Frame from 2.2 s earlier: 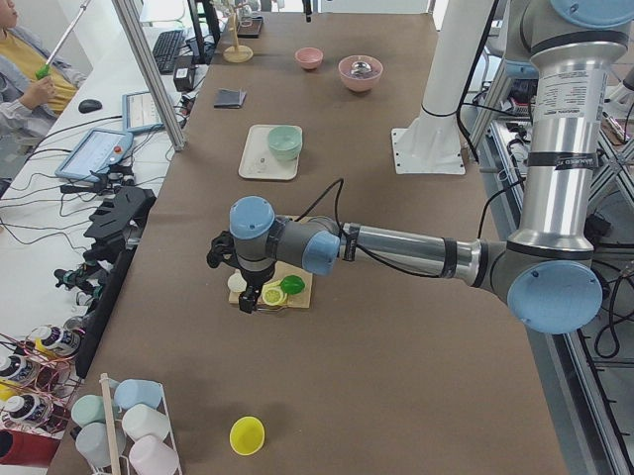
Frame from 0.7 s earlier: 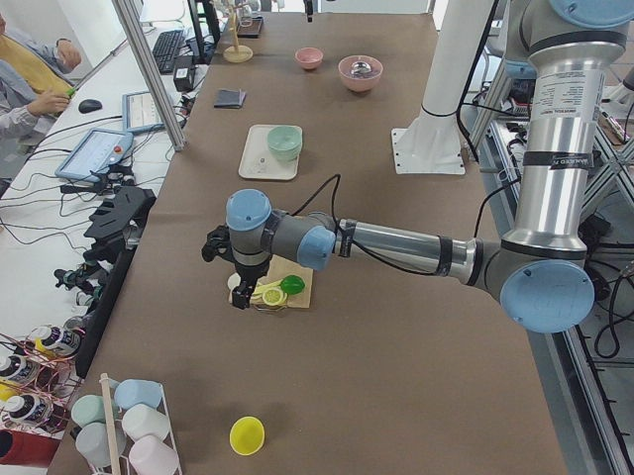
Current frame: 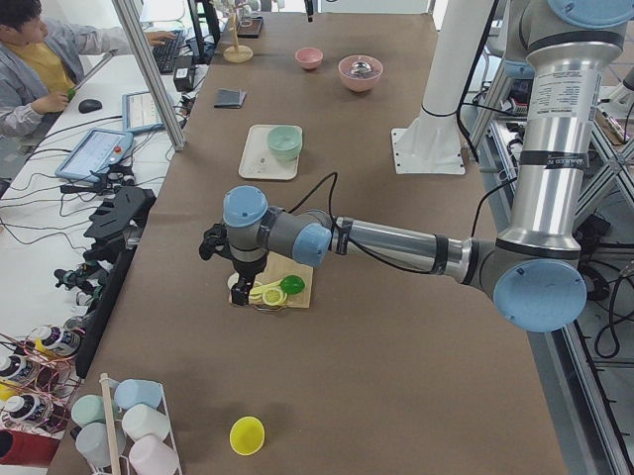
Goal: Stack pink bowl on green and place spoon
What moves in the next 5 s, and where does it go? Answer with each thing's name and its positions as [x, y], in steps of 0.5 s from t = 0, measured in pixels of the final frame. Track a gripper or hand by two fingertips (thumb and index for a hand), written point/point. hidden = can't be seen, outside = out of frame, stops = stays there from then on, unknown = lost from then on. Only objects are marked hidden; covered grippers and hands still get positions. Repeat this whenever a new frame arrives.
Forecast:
small pink bowl: [309, 58] [309, 58] [309, 58] [309, 58] [309, 58] [309, 58] [310, 59] [301, 79] [290, 100] [280, 122] [280, 131]
hand on the left: [65, 93]/[69, 97] [73, 91]/[77, 96] [79, 93]/[82, 98] [80, 94]/[84, 98] [79, 93]/[83, 97] [78, 92]/[82, 96] [59, 60]/[64, 66] [59, 59]/[64, 65] [62, 63]/[67, 69] stops
hand on the right: [162, 43]/[175, 37] [163, 43]/[176, 38] [163, 44]/[176, 39] [147, 36]/[157, 34] [116, 21]/[122, 24] [89, 29]/[94, 34] [73, 42]/[79, 45] [68, 47]/[74, 51] [62, 52]/[69, 56] [57, 56]/[64, 62] [56, 57]/[64, 63]
robot's left gripper: [245, 301]/[259, 273] [246, 305]/[260, 276] [248, 304]/[262, 276] [247, 306]/[261, 278] [248, 305]/[261, 277] [248, 305]/[261, 277] [248, 302]/[260, 273] [252, 266]/[258, 241] [266, 233]/[268, 211] [271, 229]/[272, 207] [280, 236]/[276, 215]
robot's right gripper: [311, 21]/[308, 11] [311, 21]/[308, 12] [312, 25]/[309, 16] [309, 36]/[305, 29] [308, 46]/[306, 39] [310, 52]/[309, 48] [310, 53]/[310, 52] [293, 58]/[293, 57] [286, 94]/[286, 93] [285, 118]/[286, 117] [284, 122]/[285, 122]

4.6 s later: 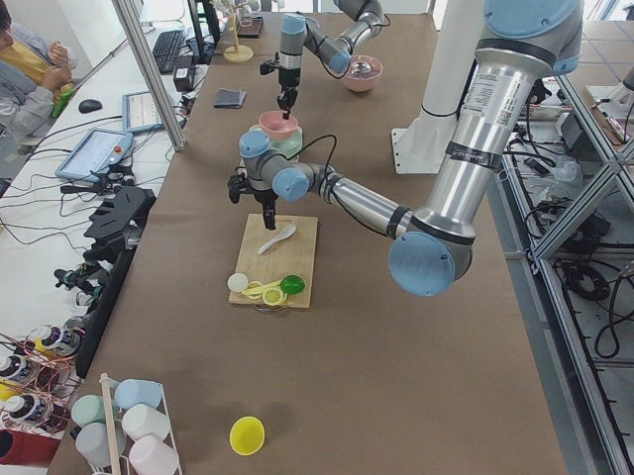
small pink bowl: [278, 125] [281, 132] [282, 138] stops
white spoon: [278, 237] [278, 237] [279, 238] [278, 229] [270, 190] [270, 168] [271, 149] [273, 129] hidden hidden hidden
hand on the left: [65, 66]/[70, 72] [64, 67]/[68, 72] [62, 67]/[66, 72] [59, 67]/[63, 73] [49, 77]/[54, 84] [50, 87]/[55, 93] [53, 98]/[59, 103] [56, 109]/[62, 113] stops
hand on the right: [56, 56]/[63, 62] [56, 57]/[65, 63] [54, 58]/[63, 63] [53, 62]/[60, 66] [60, 73]/[67, 78] outside outside outside outside outside outside
robot's left gripper: [272, 229]/[273, 207] [280, 238]/[275, 217] [278, 252]/[273, 235] [275, 243]/[274, 240] [265, 201]/[265, 199] [260, 141]/[260, 140] [267, 129]/[267, 128] [271, 127]/[271, 126] [272, 131]/[269, 117] [265, 151]/[262, 128] [257, 229]/[262, 203]
robot's right gripper: [285, 119]/[286, 118] [284, 122]/[285, 122] [277, 118]/[285, 114] [272, 101]/[284, 97] [275, 86]/[286, 82] [280, 70]/[287, 65] [283, 65]/[290, 60] [285, 65]/[291, 60] [285, 66]/[291, 60] [284, 60]/[290, 55] [289, 42]/[290, 35]

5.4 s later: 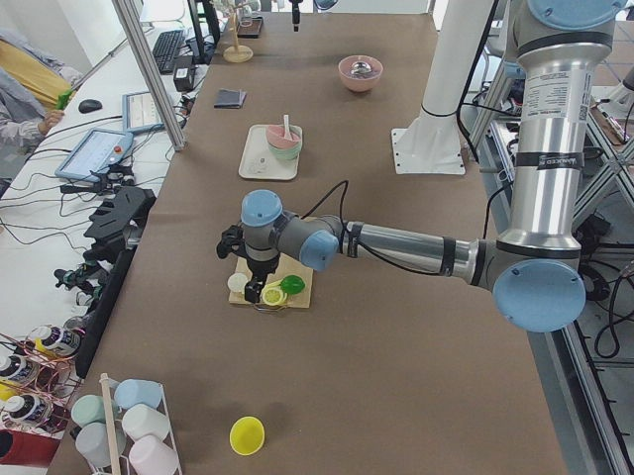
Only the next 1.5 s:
robot's left gripper: [256, 299]/[271, 272] [262, 326]/[277, 297] stops

